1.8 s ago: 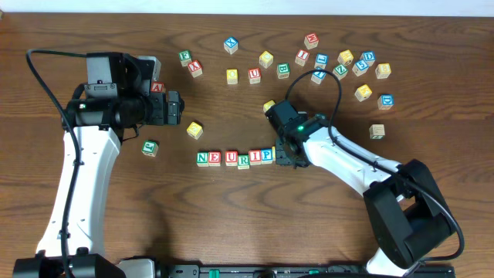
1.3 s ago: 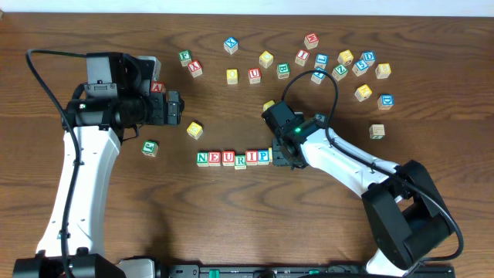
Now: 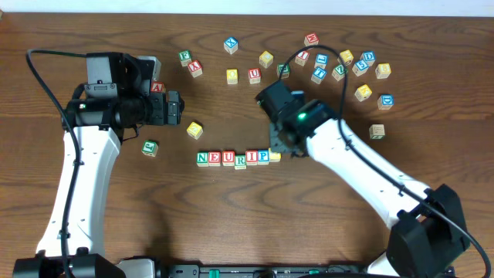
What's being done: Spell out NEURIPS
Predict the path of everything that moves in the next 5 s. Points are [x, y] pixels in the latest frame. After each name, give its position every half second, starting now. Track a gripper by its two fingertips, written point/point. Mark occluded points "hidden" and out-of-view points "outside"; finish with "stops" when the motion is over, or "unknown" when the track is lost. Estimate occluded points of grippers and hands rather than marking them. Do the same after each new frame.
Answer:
robot's right gripper: [283, 141]/[296, 140] [259, 161]/[264, 160] [257, 166]/[257, 166] [254, 169]/[254, 169] [239, 182]/[239, 182] [242, 180]/[242, 180] [245, 174]/[245, 174] stops

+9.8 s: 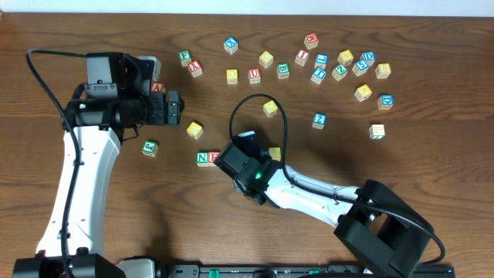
robot's right gripper: [251, 168]/[251, 168] [251, 167]/[251, 167] [251, 167]/[251, 167] [254, 175]/[254, 175] [261, 176]/[261, 176] [265, 171]/[265, 171] [265, 170]/[265, 170] [265, 169]/[265, 169] [266, 168]/[266, 168] [266, 168]/[266, 168] [266, 175]/[266, 175]

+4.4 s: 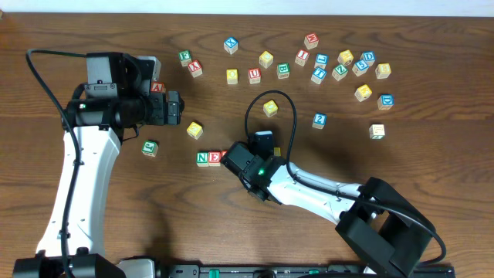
robot's right gripper: [266, 168]/[266, 168] [266, 172]/[266, 172] [278, 182]/[278, 182] [293, 163]/[293, 163] [294, 147]/[294, 147] [288, 132]/[288, 132] [283, 135]/[283, 135] [277, 139]/[277, 139] [276, 142]/[276, 142] stops

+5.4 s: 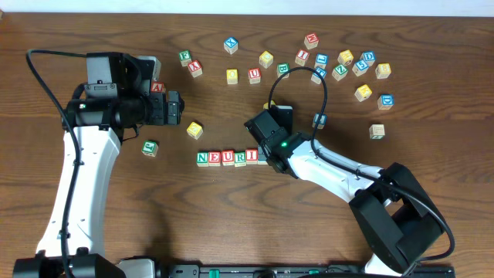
robot's right gripper: [277, 143]/[277, 143] [294, 143]/[294, 143] [294, 133]/[294, 133] [261, 136]/[261, 136] [254, 140]/[254, 140] [253, 144]/[253, 144] stops

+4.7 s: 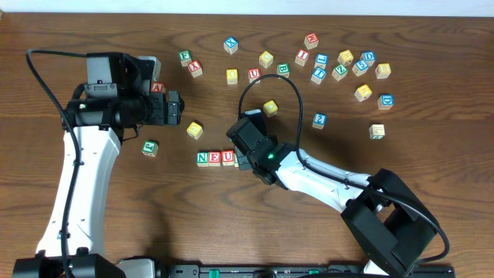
robot's left gripper: [144, 101]/[181, 104] [144, 101]/[181, 104] [144, 101]/[181, 104] [144, 101]/[181, 104] [144, 101]/[181, 104] [144, 101]/[181, 104] [144, 101]/[181, 104] [144, 100]/[181, 104] [156, 107]/[192, 111] [186, 116]/[218, 120] [192, 124]/[195, 124]
robot's right gripper: [251, 147]/[251, 147] [252, 147]/[252, 147] [252, 147]/[252, 147] [252, 148]/[252, 148] [252, 148]/[252, 148] [260, 132]/[260, 132] [289, 110]/[294, 109] [288, 117]/[329, 113] [311, 106]/[353, 108] [317, 104]/[359, 108] [317, 104]/[358, 108]

